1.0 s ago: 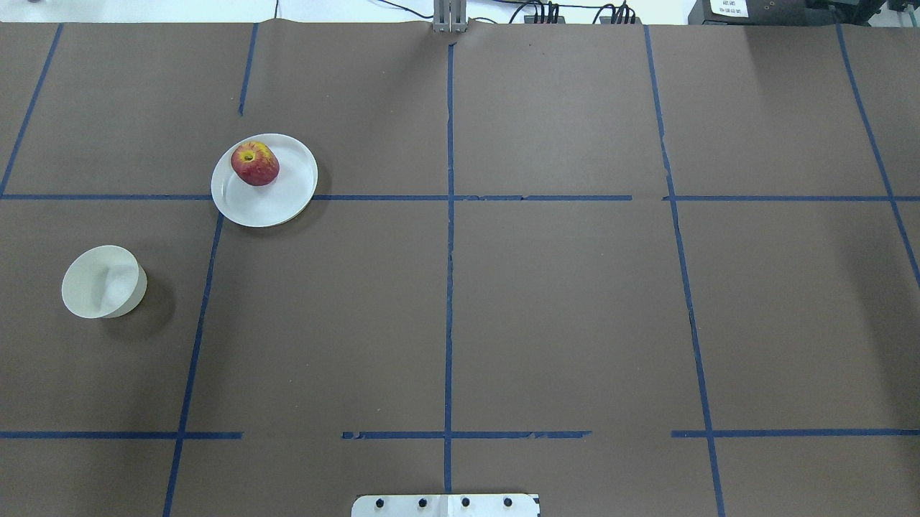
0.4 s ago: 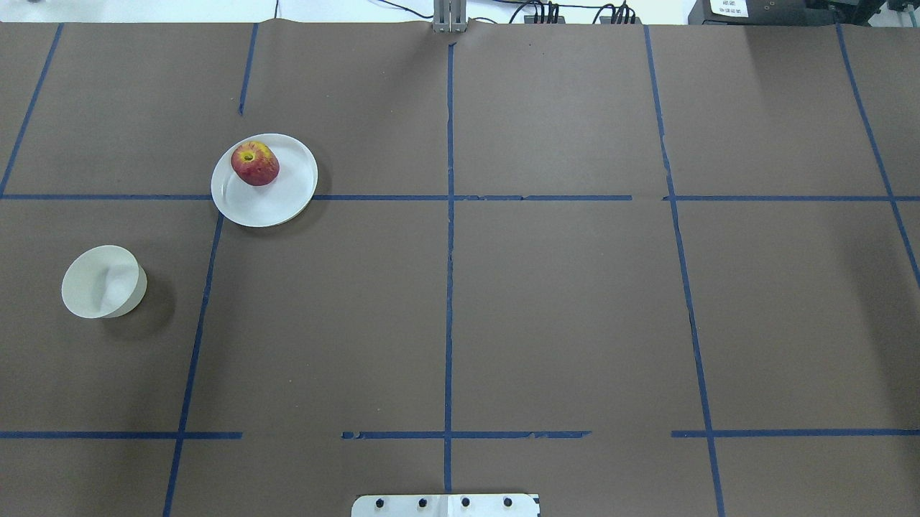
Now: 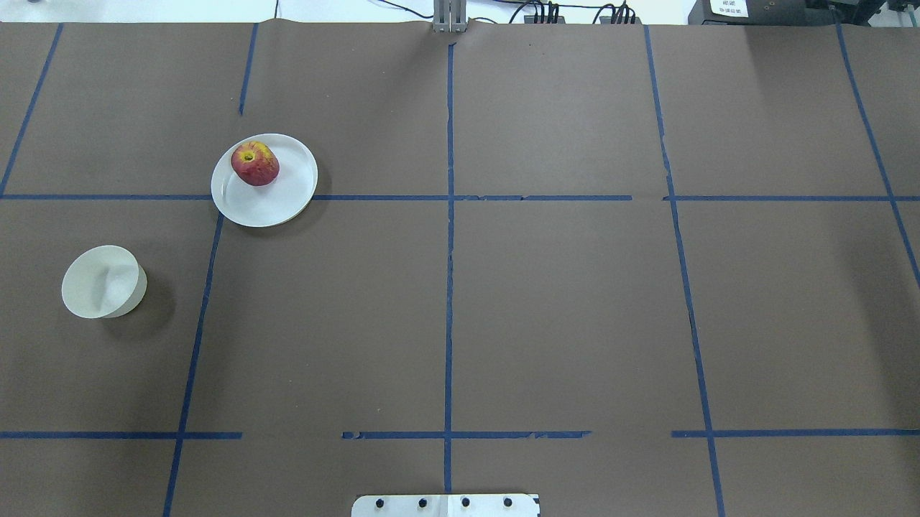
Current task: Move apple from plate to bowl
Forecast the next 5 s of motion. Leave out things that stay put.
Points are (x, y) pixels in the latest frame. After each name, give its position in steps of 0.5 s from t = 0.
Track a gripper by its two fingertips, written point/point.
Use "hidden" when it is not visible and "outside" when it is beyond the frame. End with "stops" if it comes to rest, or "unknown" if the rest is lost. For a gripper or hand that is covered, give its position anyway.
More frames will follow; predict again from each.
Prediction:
red apple: (254, 162) (254, 162) (254, 162) (254, 162) (254, 162) (254, 162) (247, 158) (214, 145) (156, 180) (98, 215) (70, 245)
robot's left gripper: outside outside (105, 101)/(161, 104) (200, 118)/(252, 114) (225, 150)/(275, 146) (232, 167)/(280, 162) (236, 168)/(273, 164) (194, 145)/(233, 139) (88, 179)/(131, 180) (28, 224)/(73, 222) (61, 252)/(104, 247)

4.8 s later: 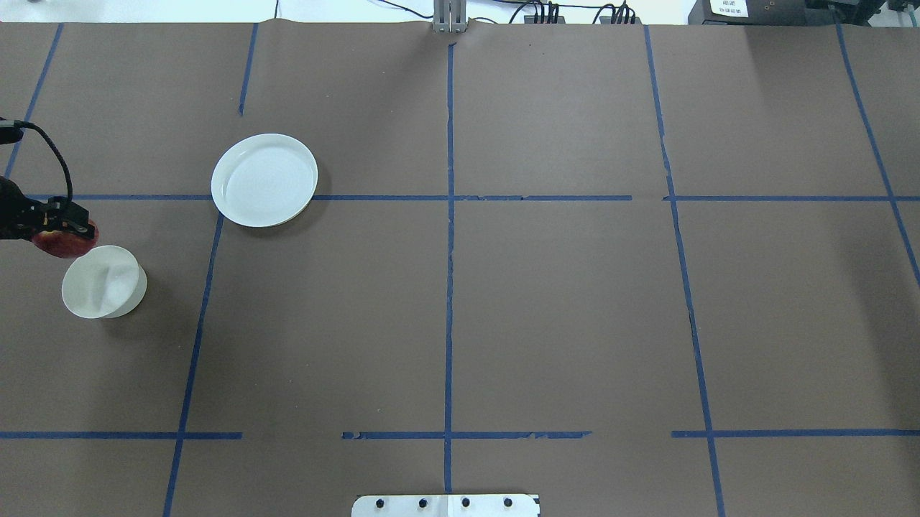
red apple: (63, 236) (80, 258) (96, 280) (102, 293) stops
robot's left gripper: (46, 240)/(90, 235) (69, 270)/(112, 264) (79, 283)/(120, 278) (70, 284)/(125, 278) (26, 244)/(83, 248) outside outside outside stops

